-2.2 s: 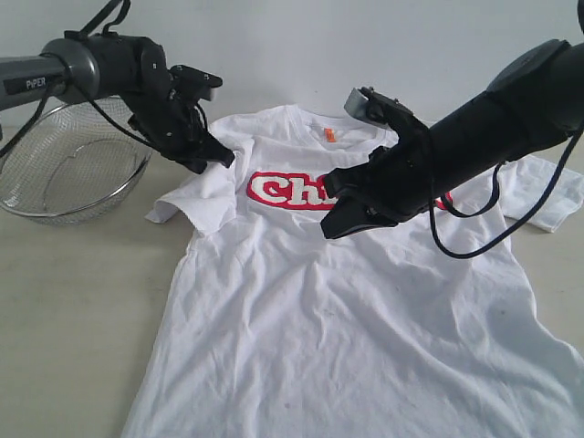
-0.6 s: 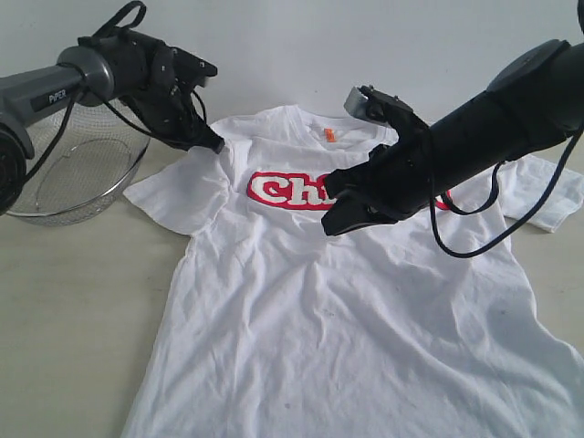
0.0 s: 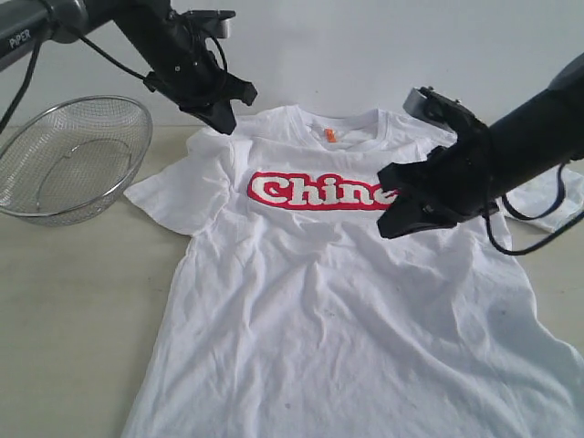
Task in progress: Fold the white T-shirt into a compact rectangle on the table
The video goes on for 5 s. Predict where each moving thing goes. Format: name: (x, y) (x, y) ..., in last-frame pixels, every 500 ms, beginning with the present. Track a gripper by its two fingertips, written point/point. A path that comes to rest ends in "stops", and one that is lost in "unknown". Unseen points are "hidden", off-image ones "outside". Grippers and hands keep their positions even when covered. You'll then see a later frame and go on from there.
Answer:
robot's left gripper: (228, 128)/(231, 128) (228, 180)/(231, 180) (204, 424)/(208, 426) outside outside outside outside outside outside (181, 400)/(185, 402) (181, 389)/(185, 391)
robot's right gripper: (379, 232)/(379, 232) (429, 320)/(429, 320) (396, 398)/(396, 398) (413, 419)/(413, 419) (422, 415)/(422, 415) (414, 387)/(414, 387) (429, 299)/(429, 299) (420, 176)/(420, 176) (429, 147)/(429, 147) (439, 163)/(439, 163) (460, 160)/(460, 160)

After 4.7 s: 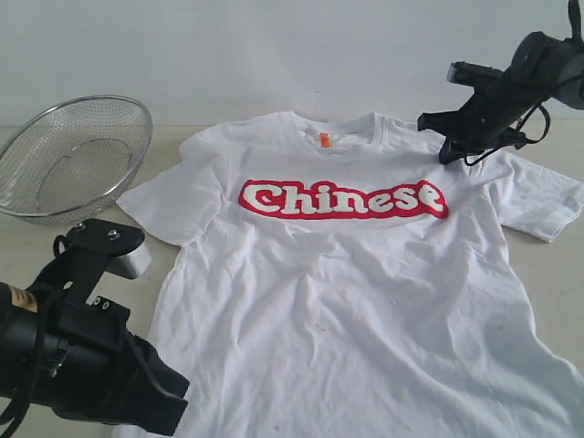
robot's left gripper: (181, 392)/(185, 394) (181, 389)/(185, 391) (181, 389)/(185, 391) (164, 361)/(167, 363) (117, 259)/(121, 260) (174, 143)/(178, 143) (221, 143)/(223, 143) (212, 167)/(214, 168) (208, 158)/(210, 159) (193, 156)/(195, 157) (203, 144)/(205, 145)
robot's right gripper: (443, 161)/(443, 161) (471, 160)/(471, 160) (454, 146)/(454, 146) (324, 128)/(324, 128) (260, 127)/(260, 127) (304, 116)/(304, 116) (365, 104)/(365, 104) stops

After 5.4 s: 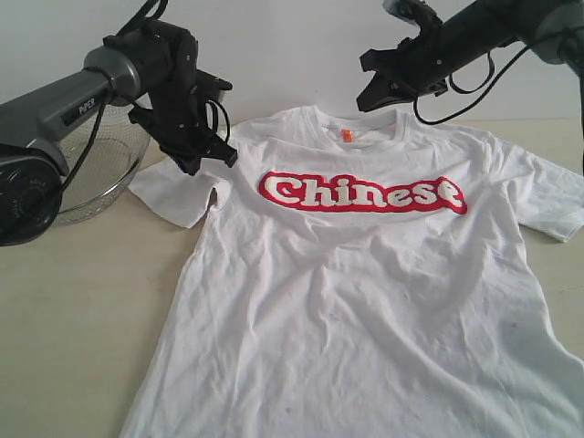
robot's left gripper: (190, 168)/(192, 169) (179, 177)/(182, 179) (191, 163)/(193, 164) (197, 97)/(200, 97) (228, 90)/(231, 90) (233, 53)/(236, 53) (213, 64)/(216, 64) (178, 234)/(181, 234) (162, 399)/(165, 400) outside outside
robot's right gripper: (359, 106)/(359, 106) (357, 104)/(357, 104) (357, 104)/(357, 104) (365, 102)/(365, 102) (362, 61)/(362, 61) (297, 94)/(297, 94) (353, 137)/(353, 137) (424, 309)/(424, 309) (469, 419)/(469, 419) (435, 406)/(435, 406) (421, 357)/(421, 357)

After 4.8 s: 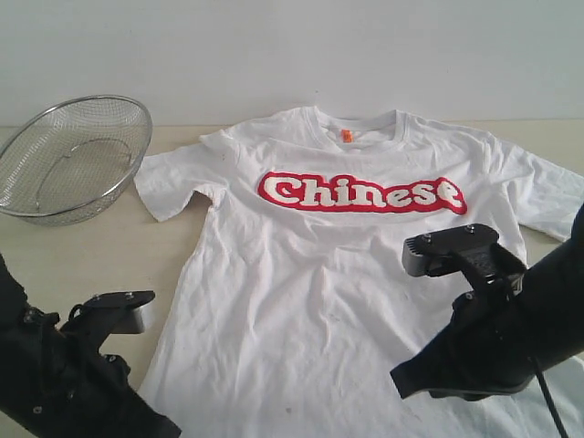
robot's left gripper: outside outside outside outside (215, 417)/(217, 419) (210, 404)/(213, 405) (210, 404)/(213, 405) (210, 404)/(213, 405) (210, 402)/(212, 403) (209, 397)/(212, 398) (209, 391)/(211, 392)
robot's right gripper: (430, 391)/(430, 391) (415, 342)/(415, 342) (413, 331)/(413, 331) (427, 225)/(437, 226) (529, 152)/(565, 175) (551, 205)/(581, 234) (556, 219)/(582, 249) (562, 209)/outside (557, 203)/(577, 232) (533, 197)/(551, 226) (545, 215)/(562, 246)

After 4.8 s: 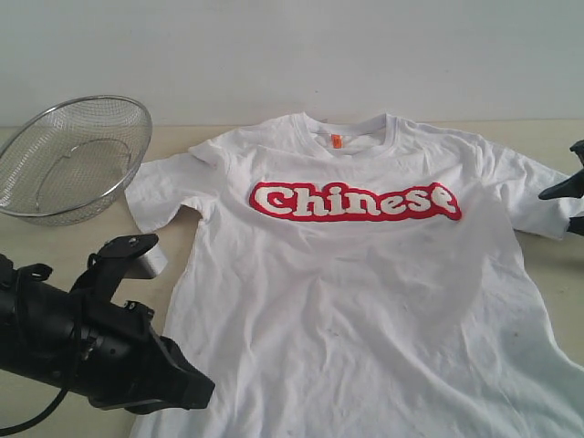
robot's left gripper: (209, 397)/(212, 398) (210, 389)/(212, 390) (209, 389)/(212, 390) (209, 389)/(212, 390) (209, 389)/(212, 390) (209, 389)/(212, 390) (210, 388)/(213, 389) (212, 385)/(215, 386) stops
robot's right gripper: (541, 208)/(558, 238) (544, 218)/(560, 250) (549, 216)/(561, 243) (562, 223)/(563, 224) (515, 173)/(515, 173) (413, 158)/(413, 159) (424, 183)/(424, 183) (425, 186)/(425, 186) (414, 189)/(423, 195) (405, 179)/(434, 197) (441, 152)/(448, 156)

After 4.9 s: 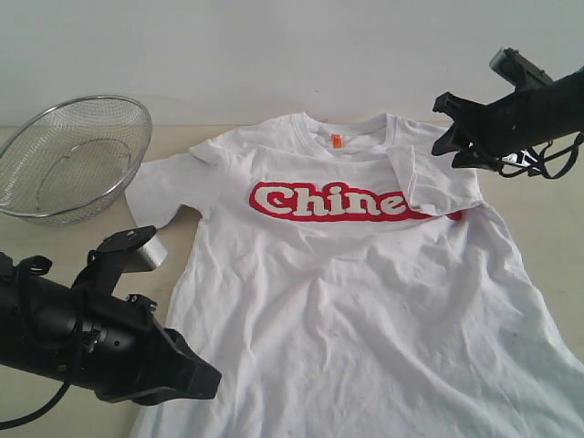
robot's right gripper: (431, 150)/(450, 163) (450, 165)/(450, 165) (417, 179)/(417, 180) (400, 174)/(400, 174) (439, 146)/(440, 147) (459, 154)/(460, 154) (468, 146)/(468, 146) (468, 133)/(469, 134) (464, 148)/(464, 148) (465, 137)/(466, 137) (462, 128)/(463, 128)

